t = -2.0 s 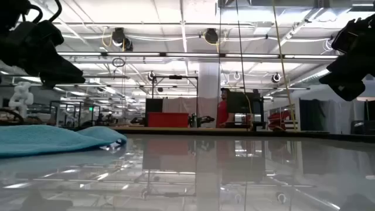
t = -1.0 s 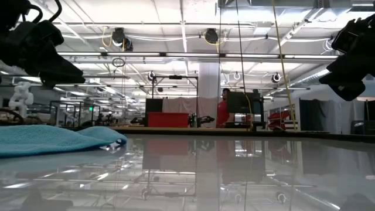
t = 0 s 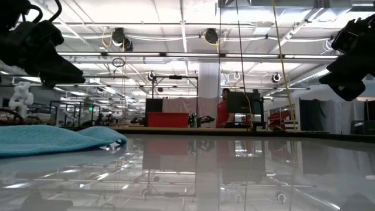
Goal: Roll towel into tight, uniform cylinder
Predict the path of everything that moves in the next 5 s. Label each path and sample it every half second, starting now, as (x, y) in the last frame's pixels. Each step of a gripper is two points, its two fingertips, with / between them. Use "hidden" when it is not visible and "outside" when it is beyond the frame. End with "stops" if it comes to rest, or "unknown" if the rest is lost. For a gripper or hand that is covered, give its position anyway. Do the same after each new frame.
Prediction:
robot's left gripper: (84, 81)/(81, 74) (84, 81)/(81, 74) (84, 81)/(81, 74) (84, 81)/(81, 74) (84, 81)/(81, 74) (84, 81)/(81, 74) (84, 81)/(81, 74) (85, 79)/(81, 74) (87, 74)/(82, 71) (96, 37)/(92, 25) outside

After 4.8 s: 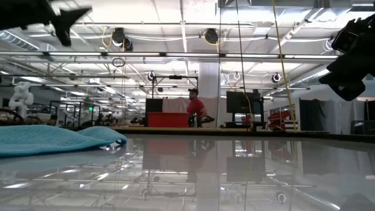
blue microfiber towel: (52, 140) (52, 140) (52, 140) (53, 141) (62, 133) (107, 110) (224, 79) (239, 69) (222, 75) (229, 76) (233, 76)
robot's left gripper: (91, 6)/outside outside (130, 49)/(122, 41) (124, 119)/(108, 119) (117, 139)/(115, 140) (190, 31)/(190, 31) outside outside outside outside outside
robot's right gripper: (328, 71)/(321, 82) (328, 71)/(321, 82) (328, 71)/(321, 82) (328, 71)/(321, 82) (328, 71)/(321, 82) (328, 71)/(321, 82) (327, 70)/(320, 81) (314, 60)/(308, 69) (304, 70)/(295, 78) (280, 83)/(274, 86) (272, 95)/(263, 96)

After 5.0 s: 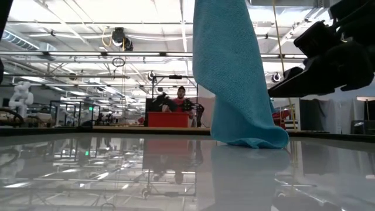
blue microfiber towel: (233, 76) (232, 76) (221, 74) (218, 57) (231, 24) (250, 31) (254, 46) (252, 53) (227, 84) (217, 106) (215, 104)
robot's left gripper: outside outside outside outside outside outside outside outside (156, 45)/(156, 45) (167, 74)/(167, 75) (166, 31)/(166, 31)
robot's right gripper: (272, 95)/(263, 96) (260, 102)/(252, 104) (252, 114)/(252, 114) (279, 50)/(278, 50) outside outside outside outside (291, 38)/(291, 38) (282, 80)/(282, 80) (274, 50)/(274, 50)

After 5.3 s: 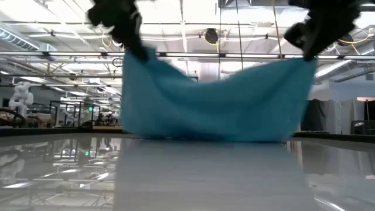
blue microfiber towel: (214, 105) (213, 117) (206, 124) (200, 129) (195, 133) (194, 134) (195, 135) stops
robot's left gripper: (146, 59)/(146, 59) (117, 117)/(117, 117) (119, 106)/(120, 106) (129, 103)/(129, 103) (124, 119)/(124, 120) (124, 117)/(124, 117) (127, 121)/(128, 121) (125, 118)/(130, 125) (119, 97)/(126, 104) (133, 123)/(138, 131) (124, 133)/(129, 140)
robot's right gripper: (306, 61)/(306, 61) (360, 83)/(360, 83) (288, 96)/(288, 96) (267, 101)/(267, 101) (261, 113)/(261, 113) (259, 126)/(259, 126) (261, 127)/(261, 127) (264, 130)/(263, 129) (262, 106)/(262, 107) (264, 117)/(262, 118) (274, 146)/(271, 145)

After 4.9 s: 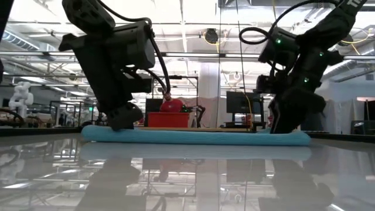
blue microfiber towel: (196, 137) (200, 137) (202, 138) (226, 140) (231, 140) (231, 140) (239, 140) (226, 140) (212, 141) (209, 142) (205, 143)
robot's left gripper: (125, 132)/(130, 140) (135, 116)/(140, 121) (140, 137)/(143, 141) (157, 125)/(154, 134) (184, 104)/(184, 110) (195, 118)/(199, 118) (191, 134)/(191, 141) (191, 103)/(189, 109) (175, 103)/(159, 112) (172, 130)/(153, 145) (167, 134)/(144, 148)
robot's right gripper: (274, 143)/(271, 142) (269, 128)/(266, 128) (274, 140)/(271, 139) (293, 127)/(284, 137) (287, 104)/(272, 111) (271, 127)/(259, 125) (296, 144)/(280, 147) (264, 102)/(248, 109) (327, 137)/(290, 130) (285, 133)/(257, 122) (262, 160)/(241, 142)

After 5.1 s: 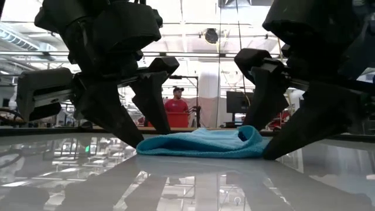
blue microfiber towel: (204, 144) (202, 144) (208, 143) (214, 143) (221, 143) (239, 143) (261, 127) (266, 130) stops
robot's left gripper: (167, 134)/(144, 148) (157, 136)/(130, 150) (166, 118)/(142, 131) (171, 144)/(145, 162) (168, 153)/(166, 156) (181, 145)/(181, 145) (199, 96)/(199, 96) (203, 98)/(203, 98) (209, 98)/(209, 97) (214, 98)/(215, 97) (214, 100)/(214, 99)
robot's right gripper: (261, 160)/(242, 144) (258, 158)/(257, 158) (254, 142)/(254, 142) (251, 132)/(251, 132) (262, 139)/(262, 139) (306, 157)/(306, 157) (330, 138)/(330, 138) outside/(347, 123) outside/(329, 107) (343, 161)/(308, 139) (320, 153)/(318, 152)

